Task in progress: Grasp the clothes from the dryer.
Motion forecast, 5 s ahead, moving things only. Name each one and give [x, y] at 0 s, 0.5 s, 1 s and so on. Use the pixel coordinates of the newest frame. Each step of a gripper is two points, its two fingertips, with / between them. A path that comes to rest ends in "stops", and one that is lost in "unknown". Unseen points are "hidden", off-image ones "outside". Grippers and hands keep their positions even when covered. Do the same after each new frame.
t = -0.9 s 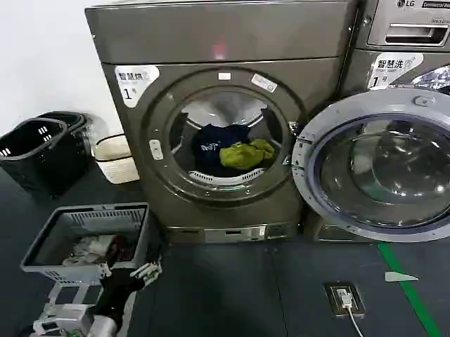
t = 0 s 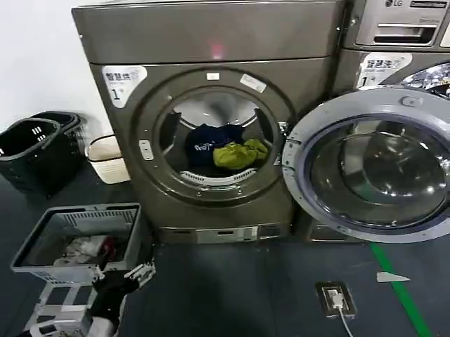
yellow-green garment: [239, 154] [226, 154] [213, 154] [214, 159] [215, 165] [215, 173] [214, 182] [213, 192] [211, 202] [210, 215] [209, 216]
robot's left gripper: [129, 234]/[159, 234] [128, 234]/[159, 234] [127, 233]/[157, 233] [127, 229]/[158, 229] [133, 226]/[163, 228] [134, 225]/[164, 227] [134, 224]/[164, 226] [135, 224]/[166, 226] [137, 224]/[167, 227] [139, 225]/[169, 228] [142, 221]/[172, 225]

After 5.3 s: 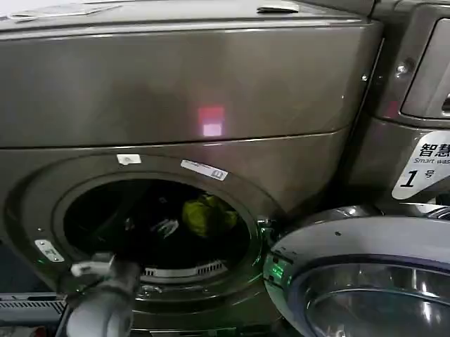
yellow-green garment: [209, 216] [209, 216] [209, 216] [209, 217] [209, 217] [208, 218] [207, 219] [208, 213] [204, 205] [192, 202] [179, 199]
robot's left gripper: [148, 211]/[176, 214] [166, 171]/[190, 174] [179, 149]/[201, 151] [193, 136]/[212, 140] [234, 155]/[246, 169] [224, 179]/[228, 197] [218, 201]/[218, 201] [221, 200]/[221, 200] [230, 175]/[230, 175] [209, 149]/[209, 149] [174, 159]/[174, 159]

